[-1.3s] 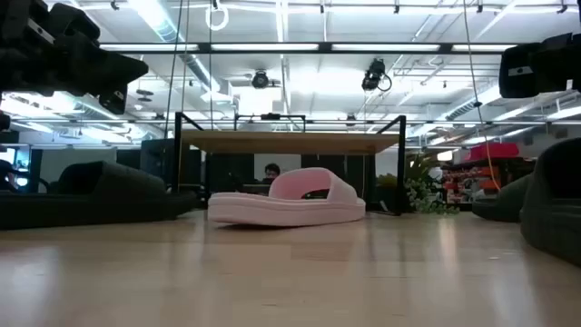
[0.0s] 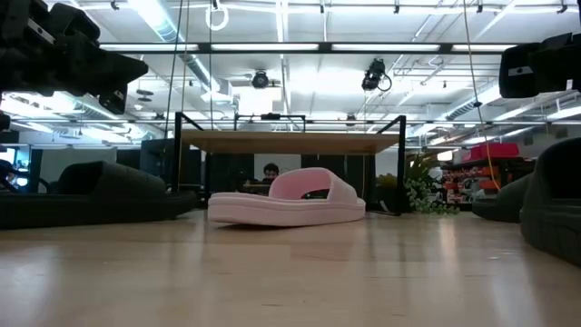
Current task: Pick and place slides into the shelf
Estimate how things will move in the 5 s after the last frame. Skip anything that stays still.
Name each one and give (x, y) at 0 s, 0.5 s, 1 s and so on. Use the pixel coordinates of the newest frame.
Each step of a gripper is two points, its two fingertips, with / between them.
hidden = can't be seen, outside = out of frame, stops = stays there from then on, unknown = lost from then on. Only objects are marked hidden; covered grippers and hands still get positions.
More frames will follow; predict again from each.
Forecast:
robot's left gripper: (146, 67)/(145, 66) (147, 67)/(144, 66) (144, 28)/(144, 30) (143, 24)/(142, 23) (146, 36)/(145, 34) (142, 20)/(140, 17) (143, 18)/(142, 17) (146, 18)/(146, 17) (144, 12)/(144, 12) (152, 32)/(151, 30) (153, 36)/(152, 35)
robot's right gripper: (558, 57)/(533, 62) (558, 57)/(533, 62) (558, 57)/(533, 62) (558, 57)/(533, 62) (558, 57)/(533, 62) (555, 46)/(532, 51) outside outside outside (525, 27)/(505, 46) outside

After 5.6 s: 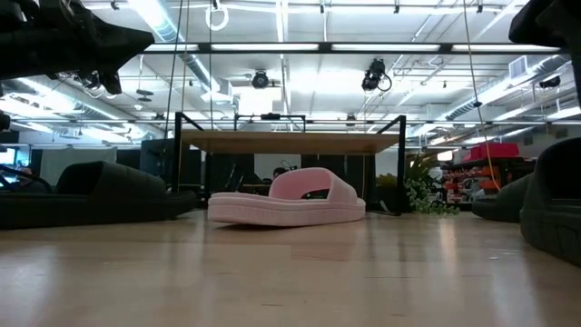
black slide sandal: (561, 202) (561, 202) (546, 200) (423, 138) (291, 71) (284, 90) (276, 109) (272, 119) stops
robot's right gripper: outside outside (561, 152)/(558, 151) outside (292, 54)/(292, 54) (277, 103)/(277, 103) (267, 96)/(269, 95) (265, 105)/(271, 101) (273, 65)/(278, 64) outside/(470, 4) outside

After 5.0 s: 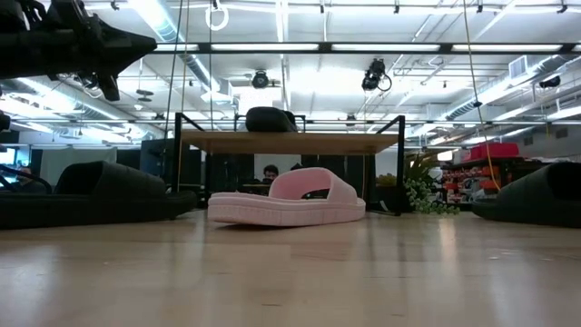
black slide sandal: hidden hidden hidden hidden (289, 7) (240, 17) (227, 71) (225, 107) (224, 111) (226, 120) (226, 122)
robot's left gripper: (156, 43)/(155, 41) (155, 40)/(154, 38) (155, 41)/(155, 40) (156, 45)/(156, 43) (149, 24)/(149, 22) (144, 13)/(144, 12) (145, 14)/(144, 13) (147, 19)/(147, 17) (148, 21)/(148, 19) (148, 21)/(148, 20) (150, 26)/(150, 25)
robot's right gripper: outside outside outside outside outside (248, 9)/(249, 9) (229, 70)/(229, 70) (240, 100)/(240, 100) (239, 110)/(242, 107) (228, 110)/(235, 106) (220, 105)/(227, 103)

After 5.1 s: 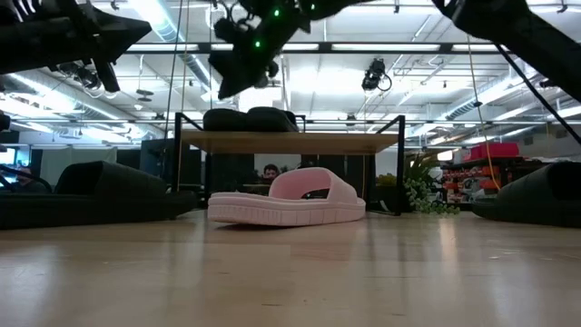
black slide sandal: (271, 121) (271, 121) (271, 121) (271, 121) (257, 121) (244, 122) (236, 122) stops
black slide sandal: (226, 122) (226, 122) (226, 122) (226, 122) (214, 122) (199, 123) (184, 123) stops
wooden shelf with black frame: (290, 158) (290, 158) (290, 158) (290, 158) (276, 159) (264, 159) (256, 159) stops
robot's left gripper: (150, 27)/(150, 26) (151, 29)/(151, 29) (152, 31)/(151, 29) (152, 31)/(151, 29) (150, 26)/(150, 25) (149, 23)/(149, 22) (147, 19)/(146, 18) (158, 23)/(158, 22) (205, 7)/(202, 3) (275, 92)/(271, 94) (322, 154)/(317, 161)
robot's right gripper: (218, 95)/(225, 93) (274, 96)/(276, 95) (317, 122)/(317, 122) (299, 128)/(299, 128) (282, 142)/(282, 142) (264, 131)/(264, 131) (263, 128)/(263, 128) (262, 43)/(262, 43) (387, 79)/(387, 79) (431, 106)/(431, 106) (446, 120)/(446, 120)

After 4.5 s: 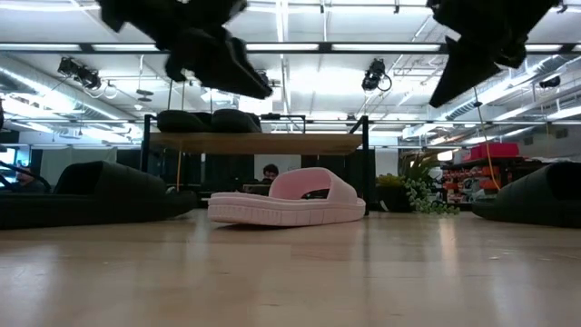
pink slide sandal: (287, 200) (289, 199) (291, 199) (292, 199) (291, 193) (288, 161) (291, 124) (292, 98) (285, 117) (278, 123) (278, 123)
robot's left gripper: (275, 92)/(271, 94) (322, 154)/(317, 161) (316, 166)/(313, 173) (308, 171)/(307, 177) (304, 179)/(304, 180) (311, 125)/(311, 126) (307, 15)/(307, 15) (291, 87)/(291, 87) (284, 110)/(284, 110) (276, 117)/(276, 117) (274, 115)/(274, 119)
robot's right gripper: (431, 106)/(431, 106) (446, 120)/(446, 120) (456, 114)/(457, 114) stops

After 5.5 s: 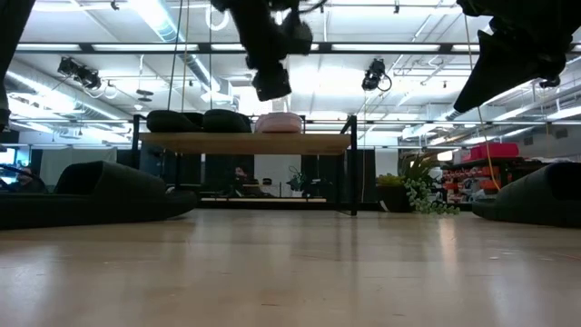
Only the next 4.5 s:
pink slide sandal: hidden hidden hidden hidden hidden (304, 13) (334, 51) (332, 98) (320, 110) (316, 110)
robot's left gripper: (279, 85)/(281, 94) (241, 68)/(247, 67) outside outside (22, 117)/(20, 117) outside (336, 44)/(336, 45) (335, 92)/(336, 92) (321, 107)/(321, 108) (315, 108)/(315, 108)
robot's right gripper: (455, 110)/(455, 110) (443, 100)/(443, 100) (385, 62)/(385, 62) (378, 73)/(378, 73) (379, 77)/(379, 77) (410, 95)/(410, 95) (426, 93)/(426, 93) (424, 89)/(424, 89) (438, 88)/(438, 88) (446, 83)/(446, 83)

